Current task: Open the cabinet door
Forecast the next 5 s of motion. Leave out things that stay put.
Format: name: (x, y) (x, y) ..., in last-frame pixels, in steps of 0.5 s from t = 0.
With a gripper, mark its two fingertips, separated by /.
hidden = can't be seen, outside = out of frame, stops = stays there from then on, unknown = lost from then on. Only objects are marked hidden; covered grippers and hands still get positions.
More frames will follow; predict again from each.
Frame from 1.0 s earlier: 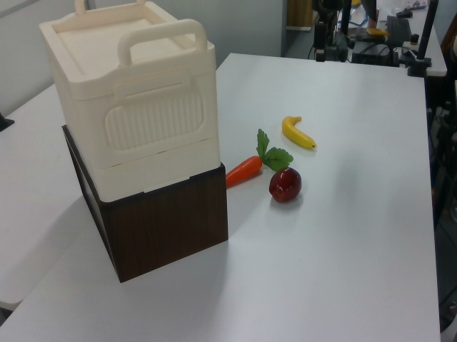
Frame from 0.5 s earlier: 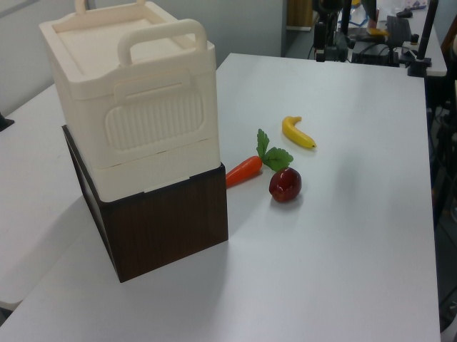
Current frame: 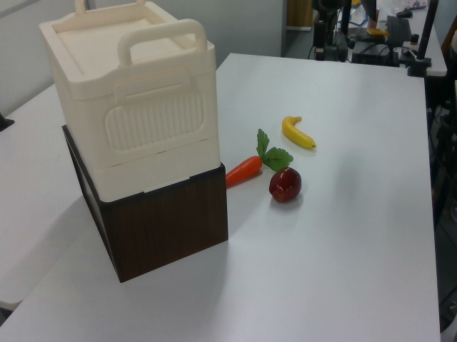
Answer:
gripper: (330, 48)/(322, 63) (320, 45)/(314, 60) (279, 55)/(279, 72) (245, 71)/(247, 90) (211, 85)/(213, 104) (208, 94)/(209, 108) (208, 96)/(210, 106) (212, 90)/(215, 99) (215, 86)/(218, 92) (214, 84)/(217, 90) (210, 86)/(213, 91)

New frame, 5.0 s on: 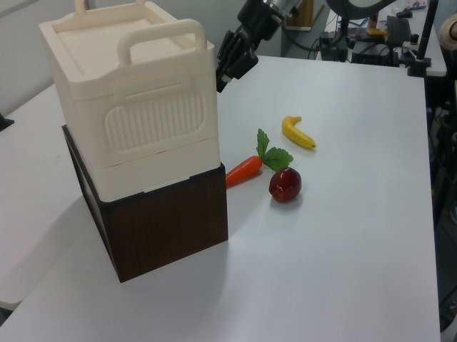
cream cabinet door: hidden hidden hidden (198, 78) (210, 69) (215, 62) (214, 58) (211, 54) (205, 50) stops
gripper: (211, 86)/(213, 91) (210, 90)/(211, 93) (215, 90)/(217, 92) (232, 85)/(233, 87) (270, 61)/(273, 67) (295, 17)/(301, 28) (286, 19)/(289, 29) (261, 30)/(259, 42) (264, 27)/(261, 40) (292, 51)/(288, 65) (331, 49)/(324, 62)

